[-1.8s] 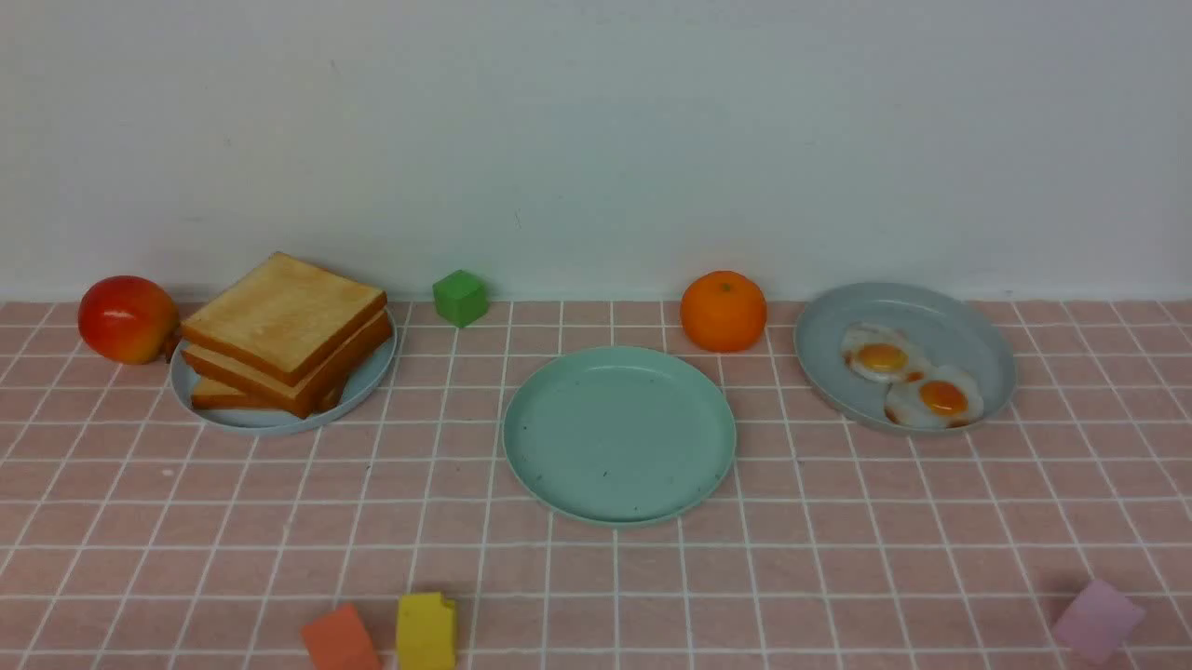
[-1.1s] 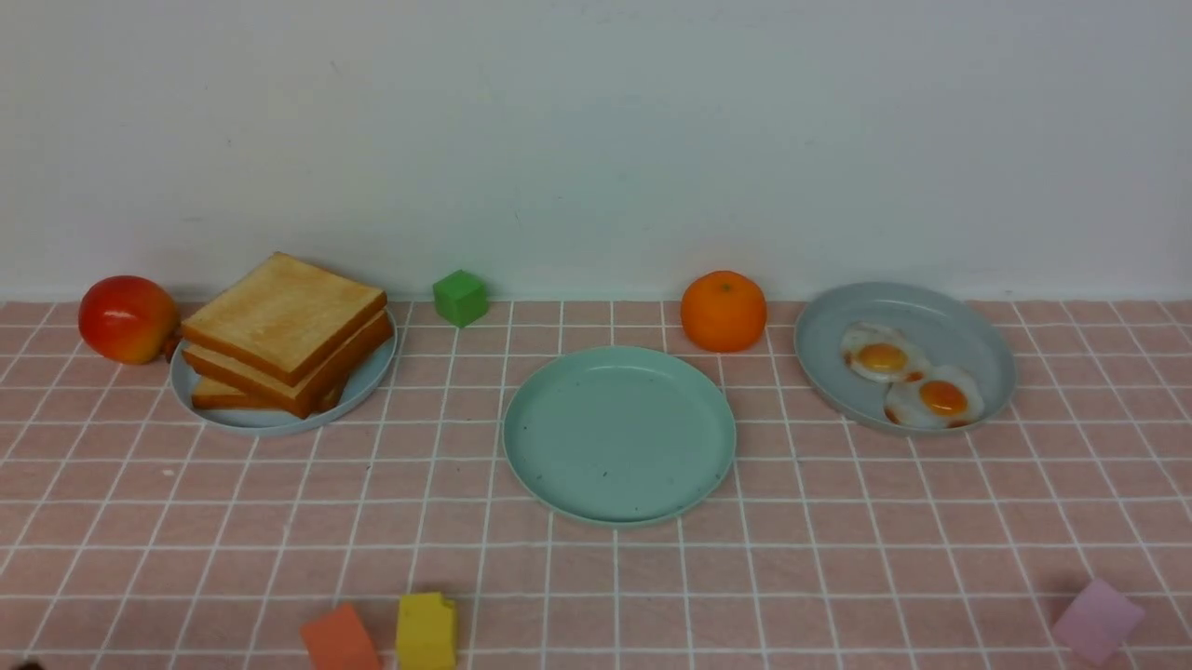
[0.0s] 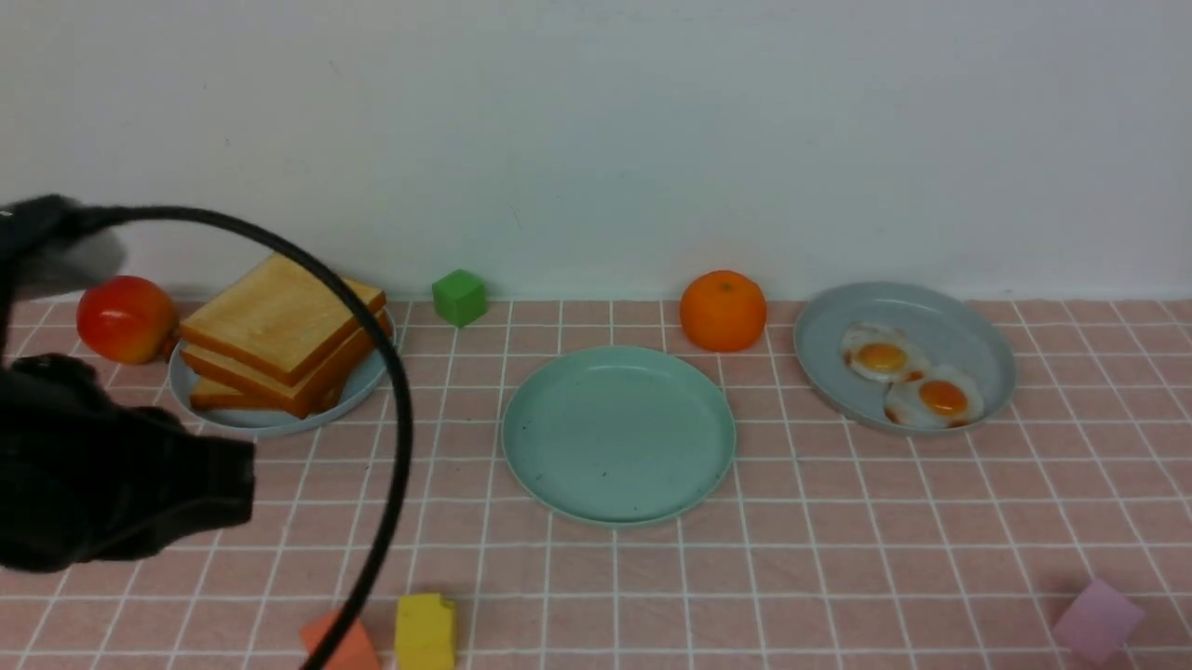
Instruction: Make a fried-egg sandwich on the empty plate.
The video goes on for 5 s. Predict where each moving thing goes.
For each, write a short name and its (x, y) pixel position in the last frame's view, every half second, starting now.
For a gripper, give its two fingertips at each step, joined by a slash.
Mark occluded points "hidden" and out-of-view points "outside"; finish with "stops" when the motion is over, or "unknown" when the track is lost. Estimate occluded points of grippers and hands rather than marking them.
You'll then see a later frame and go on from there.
toast slice: (283, 316) (283, 316) (283, 317) (281, 318) (277, 314) (351, 330) (476, 361) (602, 393) (614, 413) (622, 424) (622, 424)
robot's left gripper: (231, 497)/(231, 497) (276, 450)/(276, 450) (310, 339)/(310, 339) (298, 311)/(343, 326) (311, 322)/(343, 336) (332, 326)/(332, 326) (392, 225)/(392, 225) (643, 398)/(643, 398) (659, 408)/(668, 416) (636, 272)/(686, 295) (391, 335)/(391, 335)
robot's right gripper: outside outside outside outside outside outside outside outside outside outside (970, 408)/(999, 388)

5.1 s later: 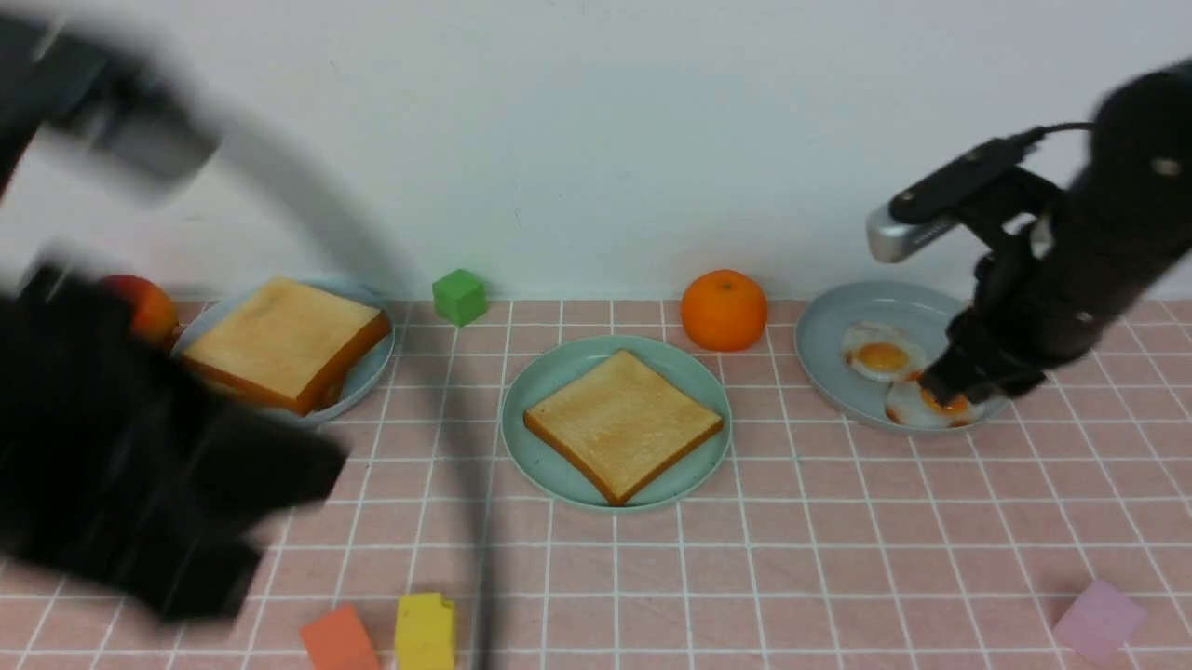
robot's left gripper: (325, 464)/(325, 464) (140, 493)/(140, 493) (144, 475)/(144, 475) (149, 474)/(149, 474) (150, 475)/(150, 475) (144, 493)/(144, 493) (135, 500)/(135, 500) (138, 504)/(138, 504) stops
robot's right gripper: (962, 388)/(990, 367) (933, 393)/(942, 360) (912, 393)/(911, 347) (911, 387)/(909, 343) (911, 368)/(911, 366) (918, 344)/(918, 343) (842, 298)/(881, 279) (865, 299)/(920, 297) (881, 301)/(934, 316) (870, 314)/(925, 330) (869, 317)/(913, 328)

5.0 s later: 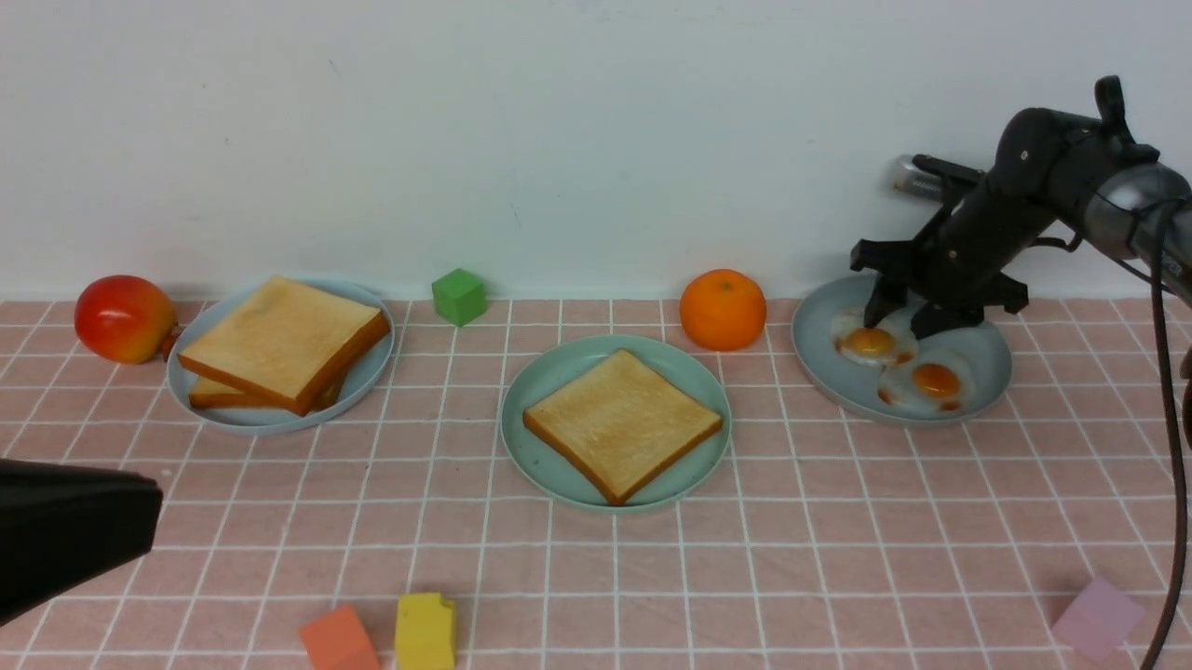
fried egg: (872, 341) (861, 342) (854, 344) (853, 344) (853, 344) (853, 344) (852, 346) (862, 337) (884, 320) (893, 292) (782, 294)
robot's left gripper: (145, 510)/(145, 510) (145, 510)/(145, 510) (145, 510)/(145, 510) (144, 509)/(144, 509) (128, 433)/(129, 434) (173, 276)/(175, 277) (176, 278)/(177, 278) (176, 278)/(177, 278) (177, 279)/(179, 280) (172, 351)/(173, 352) (143, 405)/(145, 406)
robot's right gripper: (869, 317)/(913, 328) (887, 323)/(899, 325) (903, 303)/(903, 303) (901, 287)/(903, 286) (886, 355)/(888, 317) (880, 383)/(881, 337) (877, 383)/(878, 337) (876, 367)/(876, 350) (894, 351)/(894, 340) (912, 299)/(913, 289) (818, 295)/(819, 283)

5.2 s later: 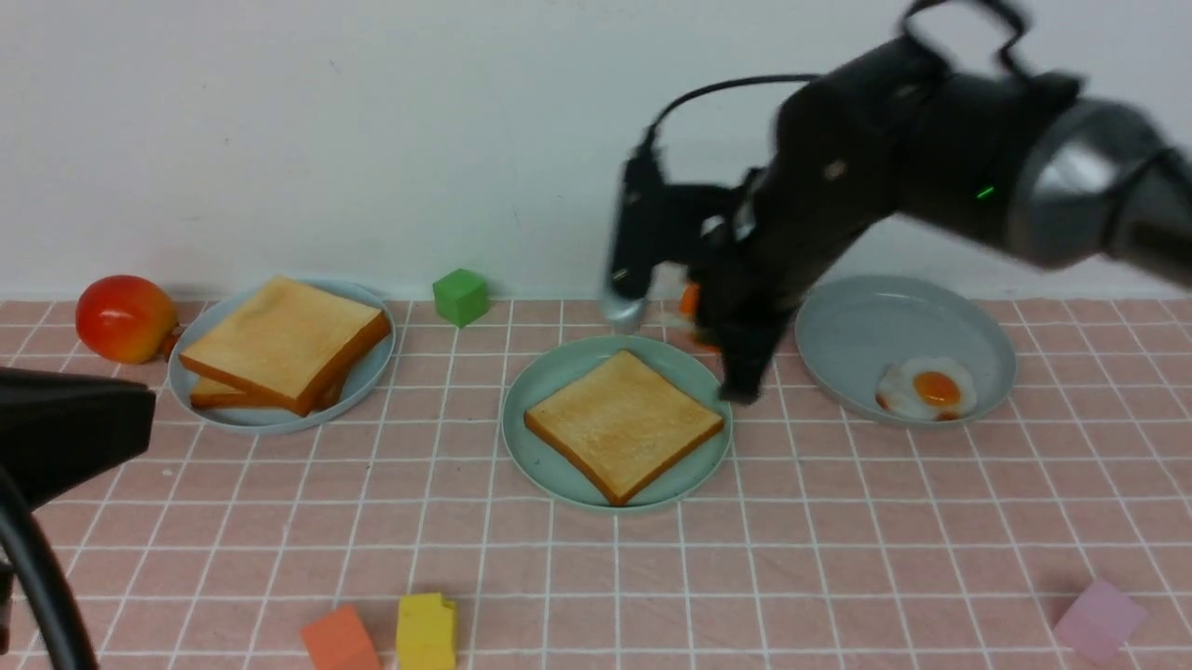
toast slice: (285, 341) (285, 341) (285, 341) (285, 341) (285, 341) (285, 341) (285, 341) (285, 341) (284, 340) (353, 340) (483, 341)
fried egg: (706, 303) (631, 393) hidden hidden (628, 408) stops
robot's left gripper: (137, 414)/(139, 415) (132, 429)/(135, 431) (132, 430)/(135, 432) (131, 433)/(136, 436) (155, 448)/(162, 451) (300, 399)/(300, 399) (300, 371)/(310, 372) (309, 337)/(354, 347) (310, 335)/(354, 348) (338, 340)/(339, 341) (370, 247)/(371, 248)
robot's right gripper: (707, 333)/(708, 320) (631, 387)/(631, 374) (629, 396)/(629, 384) (625, 443)/(628, 388) (769, 318)/(813, 270) outside outside outside outside stops

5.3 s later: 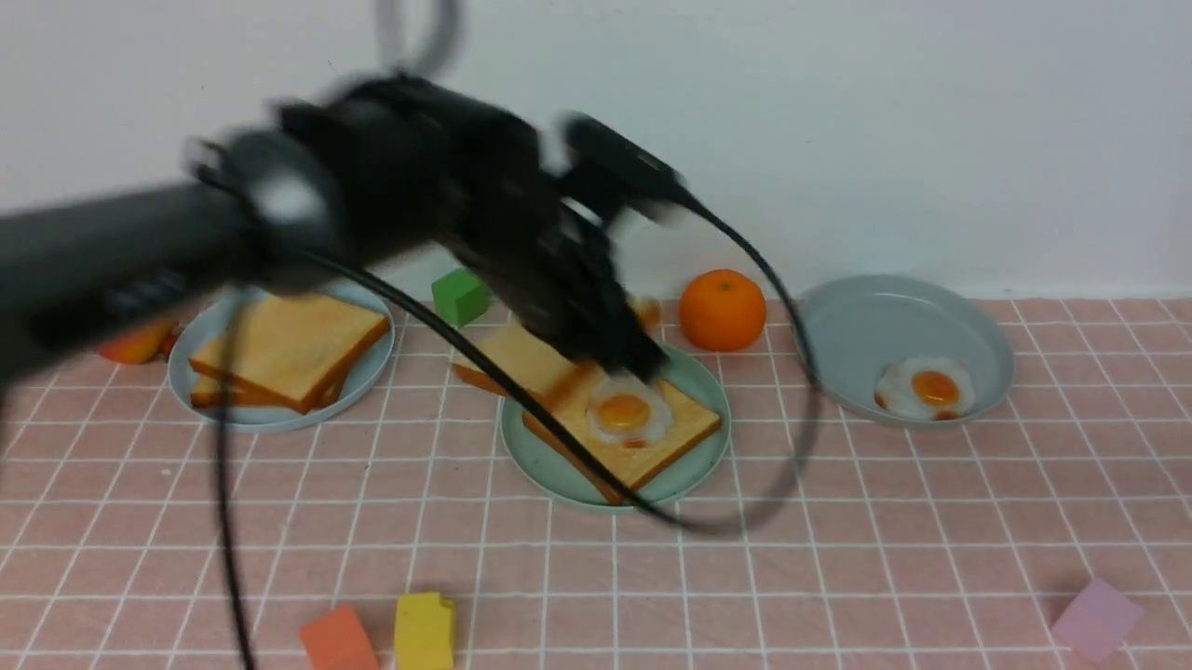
toast slice: (553, 342) (602, 384) (612, 403) (619, 414) stops
robot's left gripper: (592, 335)/(592, 335) (650, 411)/(650, 412) (671, 421)/(672, 422) (662, 404)/(694, 437) (657, 144)/(657, 144) (258, 571)/(258, 571) (222, 654)/(222, 654) (225, 663)/(225, 663) stops

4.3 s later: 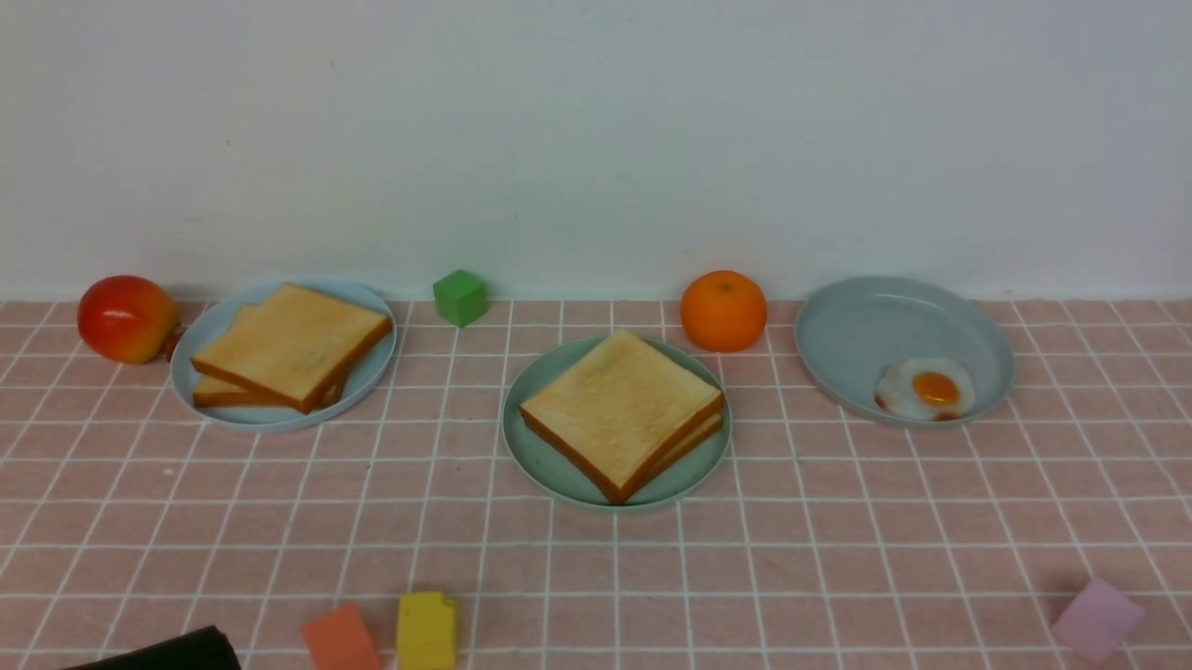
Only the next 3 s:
robot's left gripper: (226, 665)/(226, 665) (225, 664)/(226, 666) (224, 663)/(227, 667) (168, 598)/(169, 599) outside outside outside

